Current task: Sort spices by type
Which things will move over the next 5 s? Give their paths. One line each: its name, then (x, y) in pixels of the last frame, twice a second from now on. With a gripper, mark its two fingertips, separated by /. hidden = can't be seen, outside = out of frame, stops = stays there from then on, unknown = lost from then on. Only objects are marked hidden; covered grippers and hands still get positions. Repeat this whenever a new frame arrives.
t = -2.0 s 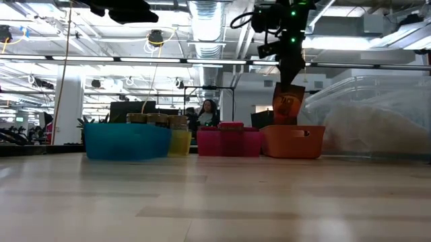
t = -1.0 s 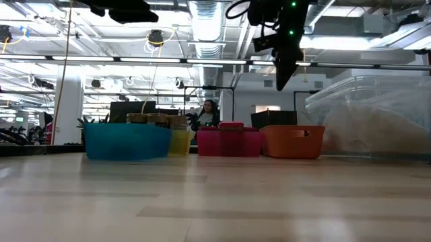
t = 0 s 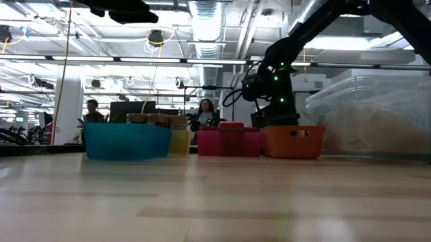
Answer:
orange spice pouch: hidden hidden hidden (258, 61) (250, 55) (239, 51) (230, 44) (227, 45) (228, 60) (237, 68) (247, 77)
robot's left gripper: (158, 18)/(150, 10) (158, 18)/(150, 11) (162, 21)/(157, 13) (204, 48)/(208, 27) (218, 48)/(225, 25) (218, 47)/(226, 28) (221, 41)/(221, 40) (222, 44)/(222, 44) (224, 39)/(224, 39) (224, 34)/(224, 34) (213, 45)/(219, 40)
robot's right gripper: (290, 152)/(291, 149) (286, 145)/(286, 144) (277, 92)/(277, 92) (264, 58)/(265, 57) (259, 61)/(259, 58) (243, 50)/(244, 47) (231, 48)/(233, 39) (234, 12)/(240, 11) (236, 41)/(239, 39) (239, 47)/(239, 47) (255, 65)/(255, 65)

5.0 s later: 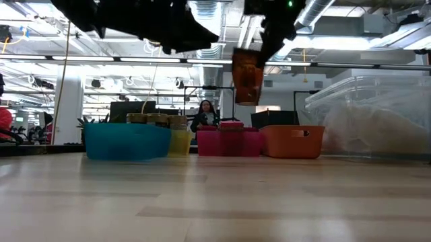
orange spice pouch: (247, 77) (263, 92) (279, 108) (284, 126) (285, 132) stops
robot's left gripper: (213, 45)/(219, 40) (201, 32)/(204, 24) (202, 28)/(204, 17) (202, 25)/(203, 12) (201, 25)/(202, 12) (201, 25)/(202, 12) (182, 23)/(179, 12) (141, 44)/(133, 33) (134, 45)/(125, 35) (139, 51)/(133, 43) (136, 66)/(129, 59)
robot's right gripper: (255, 65)/(255, 65) (275, 82)/(275, 81) (284, 94)/(285, 94) (290, 114)/(290, 114) (289, 122)/(291, 120) (288, 122)/(291, 118) (285, 82)/(290, 82) (308, 37)/(307, 49) (341, 52)/(333, 63) (346, 40)/(337, 47) (352, 46)/(343, 54)

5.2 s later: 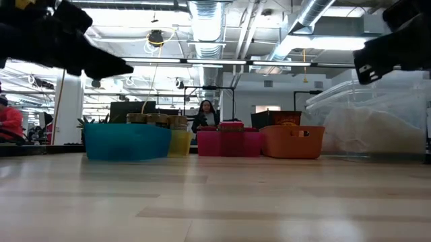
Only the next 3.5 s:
robot's left gripper: (134, 68)/(127, 62) (129, 80)/(122, 76) (127, 87)/(119, 86) (118, 109)/(109, 109) (109, 124)/(98, 127) stops
robot's right gripper: (360, 48)/(350, 55) (362, 60)/(352, 67) stops

